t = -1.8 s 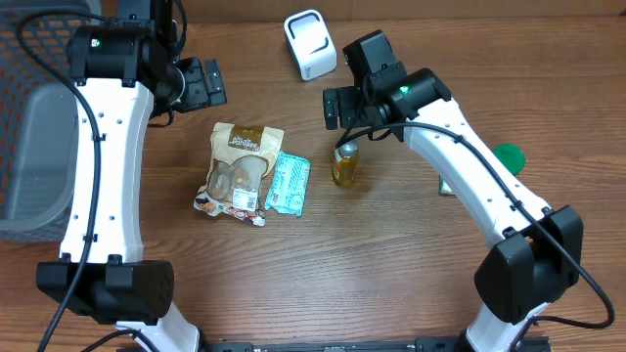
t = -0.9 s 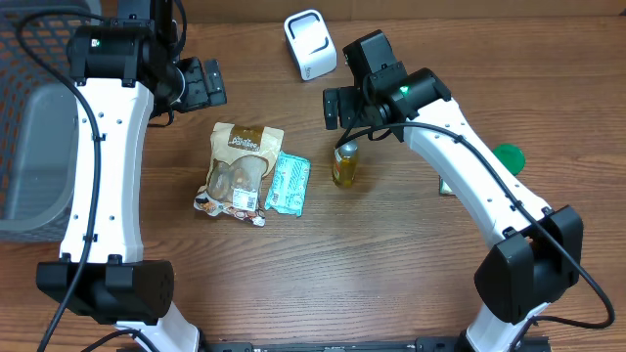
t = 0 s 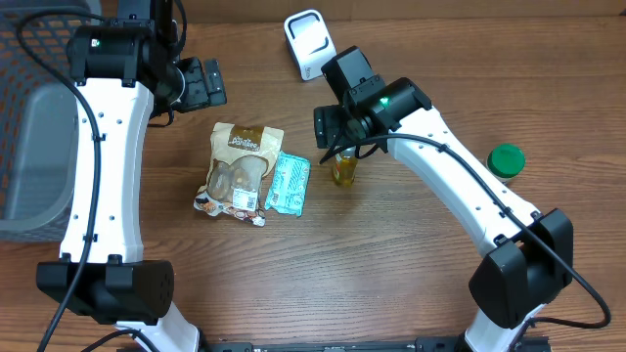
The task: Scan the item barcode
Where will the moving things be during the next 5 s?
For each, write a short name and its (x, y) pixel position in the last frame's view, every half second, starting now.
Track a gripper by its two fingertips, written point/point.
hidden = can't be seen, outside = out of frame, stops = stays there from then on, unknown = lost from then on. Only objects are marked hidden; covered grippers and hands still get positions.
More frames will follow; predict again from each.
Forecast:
yellow dish soap bottle: (345, 165) (345, 165) (345, 165) (345, 165) (345, 165) (345, 165) (347, 165) (353, 168) (360, 170) (361, 177) (354, 191)
robot's right gripper: (325, 135)/(362, 130) (333, 154)/(370, 151) (333, 155)/(367, 152) (336, 160)/(365, 157) (336, 158)/(362, 155) (336, 158)/(362, 155) (341, 158)/(358, 156) (347, 151)/(362, 152) (371, 149)/(381, 152) (369, 163)/(375, 165) (362, 175)/(366, 176)

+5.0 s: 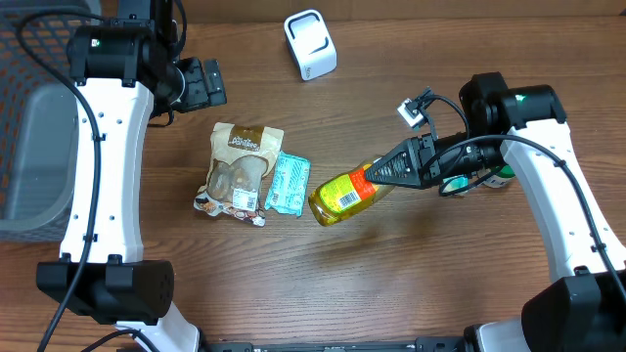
yellow dish soap bottle: (354, 191) (358, 185) (362, 179) (369, 174) (373, 171) (335, 156) (296, 141) (296, 141) (296, 141) (321, 155) (346, 168)
robot's right gripper: (362, 175)/(366, 176) (362, 176)/(365, 176) (361, 172)/(365, 171) (373, 162)/(385, 161) (370, 158)/(387, 156) (353, 83)/(371, 76) (341, 105)/(373, 94) (310, 131)/(336, 117) (298, 137)/(319, 123) (321, 162)/(334, 154) (358, 188)/(377, 181)

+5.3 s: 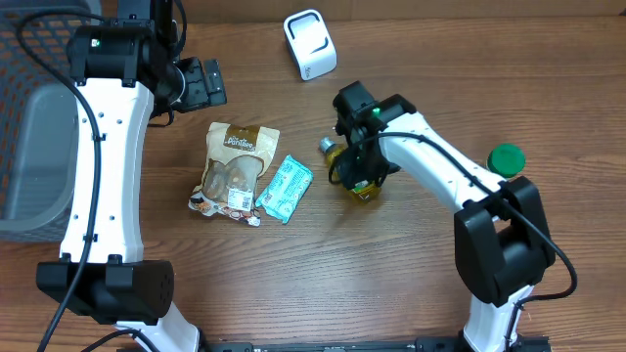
yellow dish soap bottle: (351, 171) (351, 171) (351, 171) (351, 172) (326, 117) (312, 48) (306, 26) (310, 15) (311, 22) (317, 32) (350, 74)
robot's right gripper: (348, 184)/(375, 172) (341, 181)/(367, 167) (343, 184)/(368, 169) (346, 183)/(367, 172) (319, 136)/(343, 125) (295, 66)/(322, 54) (294, 43)/(319, 34) (307, 18)/(332, 12) (308, 39)/(331, 33) (310, 44)/(332, 38) (331, 54)/(357, 47)

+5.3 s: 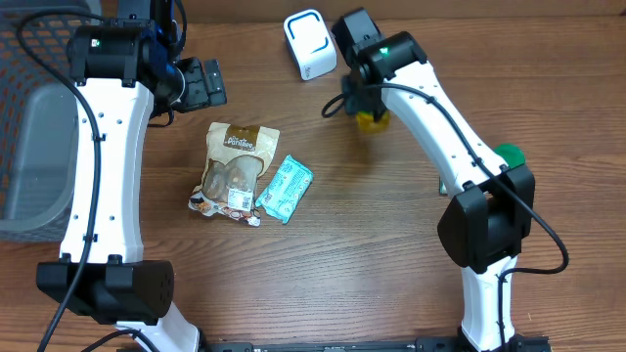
yellow dish soap bottle: (369, 100) (397, 148) (413, 163) (425, 170) stops
teal wipes packet: (285, 189) (285, 189) (285, 189) (285, 189) (285, 189) (285, 189) (292, 189) (306, 189) (319, 189) (324, 189) (324, 189)
robot's right gripper: (364, 111)/(390, 106) (395, 159)/(420, 156) (409, 176)/(434, 174) (416, 180)/(452, 176) (355, 155)/(400, 151) (298, 158)/(331, 156) (297, 174)/(320, 171) (312, 179)/(324, 178) (343, 176)/(360, 176) (313, 183)/(326, 180) (314, 188)/(329, 184)

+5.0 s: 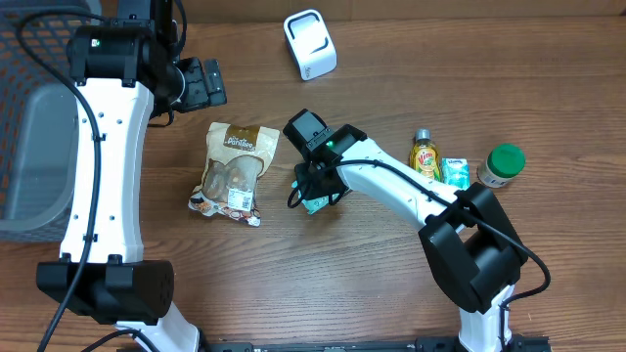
robot's right gripper: (314, 188)/(329, 184) (311, 186)/(328, 181) (313, 184)/(327, 179) (315, 185)/(327, 181) (308, 181)/(326, 176) (307, 172)/(320, 168) (309, 180)/(324, 175) (306, 173)/(332, 166) (316, 189)/(325, 187) (322, 202)/(331, 200) (328, 180)/(349, 176)

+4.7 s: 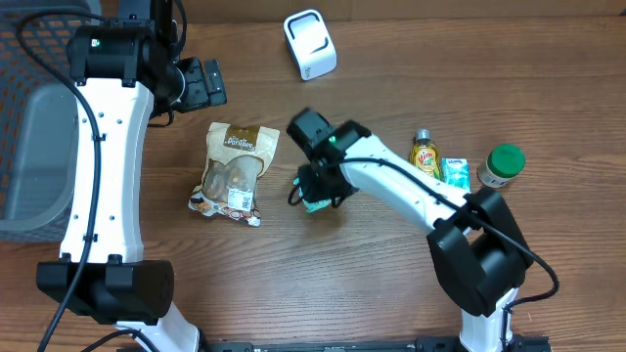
robot's right gripper: (317, 194)/(332, 191) (340, 167)/(374, 166) (337, 165)/(380, 164) (342, 176)/(369, 176) (339, 181)/(352, 181) (339, 183)/(350, 184) (339, 183)/(341, 183) (345, 180)/(348, 180) (348, 176)/(361, 177) (341, 187)/(343, 187) (350, 179)/(350, 179)

